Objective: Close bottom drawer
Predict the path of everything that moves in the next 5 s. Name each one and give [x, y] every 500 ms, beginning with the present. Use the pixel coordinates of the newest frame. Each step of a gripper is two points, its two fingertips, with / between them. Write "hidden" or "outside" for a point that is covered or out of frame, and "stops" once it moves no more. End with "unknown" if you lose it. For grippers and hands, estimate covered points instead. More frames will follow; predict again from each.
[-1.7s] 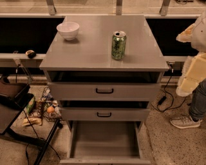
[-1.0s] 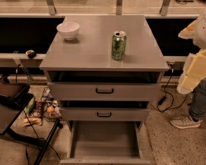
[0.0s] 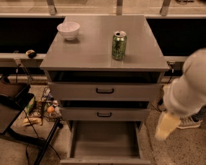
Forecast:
robot gripper: [165, 88]/[159, 138] [164, 122]/[158, 158] outside outside outside outside outside outside outside outside outside

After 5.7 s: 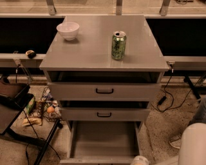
gray drawer with black handle: [105, 143] [105, 143] [105, 143] [105, 143] [105, 142] [105, 141] [105, 140] [105, 138] [105, 135] [104, 133] [104, 130]

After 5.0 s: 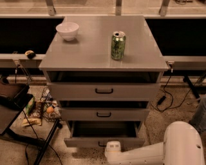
gray drawer with black handle: [104, 130] [105, 127] [105, 125] [105, 123] stops
robot gripper: [109, 153]/[109, 158] [109, 149]/[109, 154] [109, 144]/[109, 148] [109, 140]/[109, 144] [109, 140]/[109, 144] [109, 138]/[107, 146] [109, 134]/[106, 151] [109, 137]/[108, 149] [109, 140]/[109, 148] outside outside

